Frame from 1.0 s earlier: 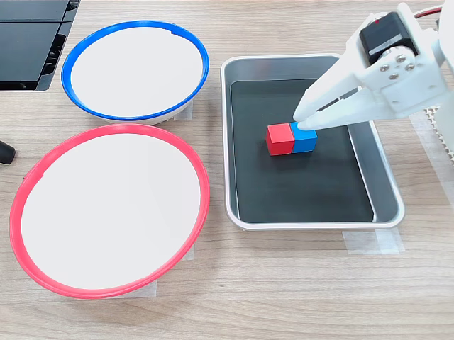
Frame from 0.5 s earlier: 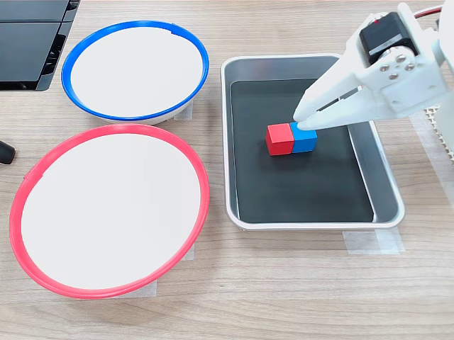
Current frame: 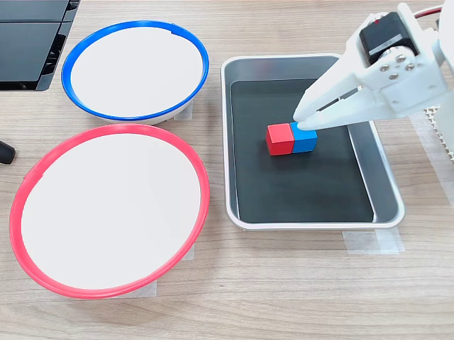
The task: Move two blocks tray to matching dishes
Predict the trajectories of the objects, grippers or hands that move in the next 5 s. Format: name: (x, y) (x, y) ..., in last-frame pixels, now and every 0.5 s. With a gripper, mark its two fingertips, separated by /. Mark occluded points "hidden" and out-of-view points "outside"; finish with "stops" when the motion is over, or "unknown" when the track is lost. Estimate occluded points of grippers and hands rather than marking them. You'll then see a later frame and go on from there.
blue cube: (304, 137) (304, 137) (304, 137) (304, 137) (304, 137) (239, 117) (175, 96) (133, 85) (124, 88) stops
red cube: (279, 139) (279, 139) (279, 139) (279, 139) (279, 139) (273, 140) (267, 141) (263, 142) (263, 142) (261, 141) (260, 138)
gripper: (304, 116)/(304, 115) (311, 83)/(311, 83) (311, 80)/(313, 103) (297, 119)/(307, 147) (308, 132)/(317, 158) (306, 116)/(310, 125) (173, 61)/(170, 68) (188, 61)/(185, 70) (263, 108)/(272, 125) (264, 124)/(278, 142) (251, 142)/(260, 153)

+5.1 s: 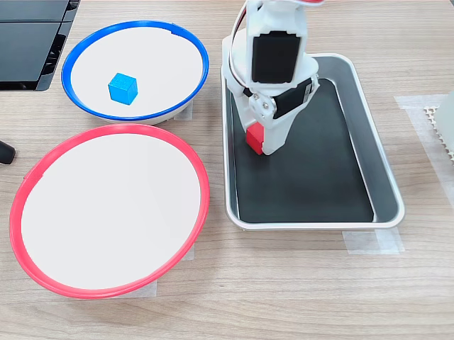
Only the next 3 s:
red cube: (260, 137) (177, 159) (164, 173) (155, 187) (149, 195) stops
gripper: (254, 143)/(260, 151) (202, 152)/(197, 162) (76, 190)/(14, 206) (148, 50)/(145, 47) (273, 92)/(273, 92) (304, 117)/(303, 116) (305, 117)/(304, 116)

